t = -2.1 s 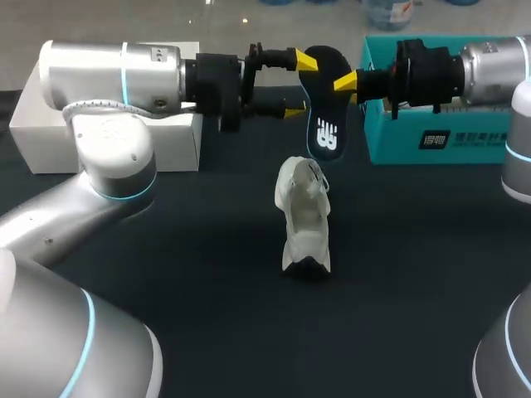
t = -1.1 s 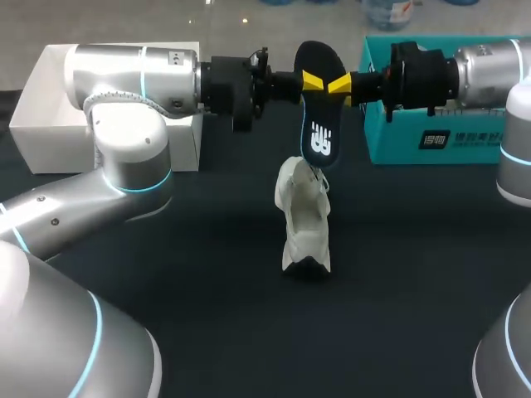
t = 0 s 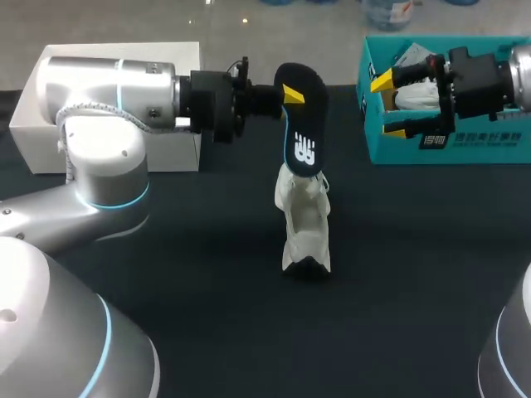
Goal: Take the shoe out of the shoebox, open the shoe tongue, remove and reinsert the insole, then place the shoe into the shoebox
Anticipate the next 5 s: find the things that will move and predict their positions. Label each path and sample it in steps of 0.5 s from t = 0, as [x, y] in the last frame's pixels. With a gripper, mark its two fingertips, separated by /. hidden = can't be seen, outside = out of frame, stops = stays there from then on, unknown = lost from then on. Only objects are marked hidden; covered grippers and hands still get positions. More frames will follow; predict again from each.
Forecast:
black insole with white logo: [303, 118] [303, 120] [301, 122] [302, 125] [308, 128] [313, 135] [304, 143] [302, 152] [295, 189] [292, 220] [298, 220]
robot's left gripper: [303, 101]/[302, 104] [303, 102]/[302, 105] [300, 106]/[300, 109] [302, 108]/[301, 111] [306, 107]/[306, 110] [311, 117]/[311, 121] [301, 129]/[301, 133] [304, 136]/[304, 140] [289, 174]/[288, 178] [293, 213]/[292, 217] [301, 214]/[300, 217]
robot's right gripper: [371, 91]/[382, 128] [371, 108]/[386, 143] [422, 93]/[441, 125] [446, 87]/[466, 122] [453, 94]/[472, 129] stops

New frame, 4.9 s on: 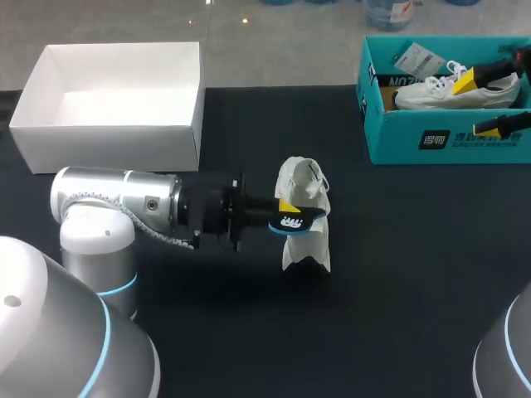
black insole with white logo: [297, 220] [300, 221] [304, 216] [308, 216] [308, 218] [316, 219] [323, 220] [319, 213] [311, 219] stops
robot's left gripper: [299, 213]/[299, 217] [302, 215]/[301, 219] [306, 208]/[306, 212] [309, 210]/[308, 214] [310, 212]/[310, 216] [322, 214]/[322, 218] [330, 218]/[330, 221] [323, 209]/[323, 212] [313, 216]/[314, 219] stops

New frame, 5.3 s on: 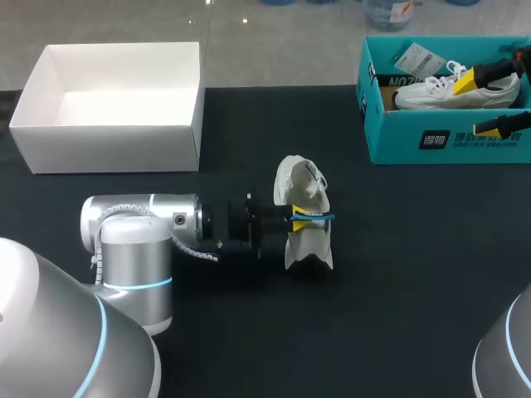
robot's left gripper: [311, 217]/[311, 220] [310, 217]/[311, 220] [311, 215]/[311, 218] [311, 207]/[312, 217] [310, 208]/[311, 223] [305, 214]/[305, 217] [310, 201]/[311, 217] [308, 214]/[308, 221] [306, 210]/[306, 212] [311, 200]/[312, 222] [307, 213]/[307, 216]

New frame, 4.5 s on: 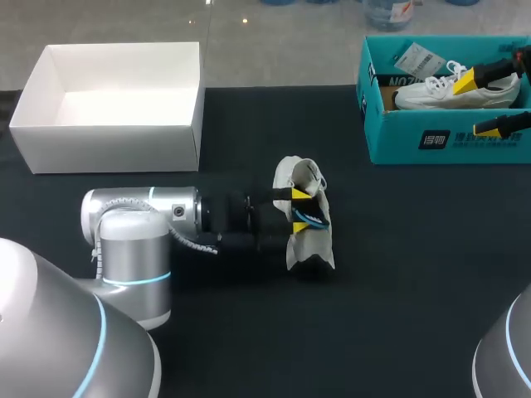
robot's left gripper: [311, 200]/[312, 222] [307, 213]/[307, 216] [313, 204]/[314, 214] [307, 211]/[308, 223] [308, 218]/[308, 219] [311, 216]/[311, 218] [306, 201]/[307, 231] [309, 220]/[309, 221] [309, 219]/[309, 222] [308, 190]/[306, 226] [307, 187]/[302, 204]

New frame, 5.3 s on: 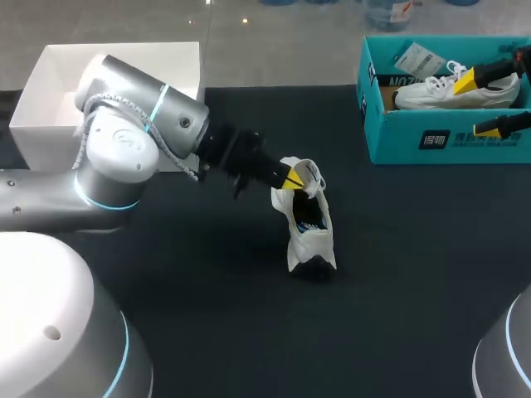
robot's left gripper: [301, 187]/[301, 187] [302, 186]/[302, 186] [296, 187]/[296, 187] [303, 197]/[302, 197] [308, 204]/[307, 204] [305, 222]/[304, 222] [306, 232]/[306, 232] [307, 219]/[306, 220] [306, 227]/[305, 227] [310, 231]/[309, 231] [313, 238]/[312, 238]

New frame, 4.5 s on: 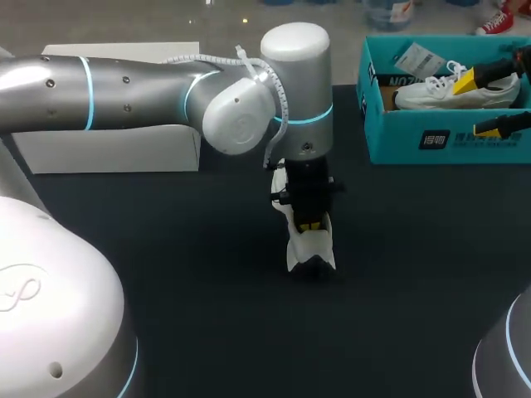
robot's left gripper: [310, 231]/[309, 231] [313, 238]/[312, 238] [312, 231]/[311, 231] [310, 239]/[309, 239] [315, 237]/[315, 237] [313, 245]/[312, 245] [314, 239]/[313, 239] [309, 210]/[309, 210] [310, 204]/[302, 205] [324, 199]/[286, 203] [326, 187]/[286, 194]

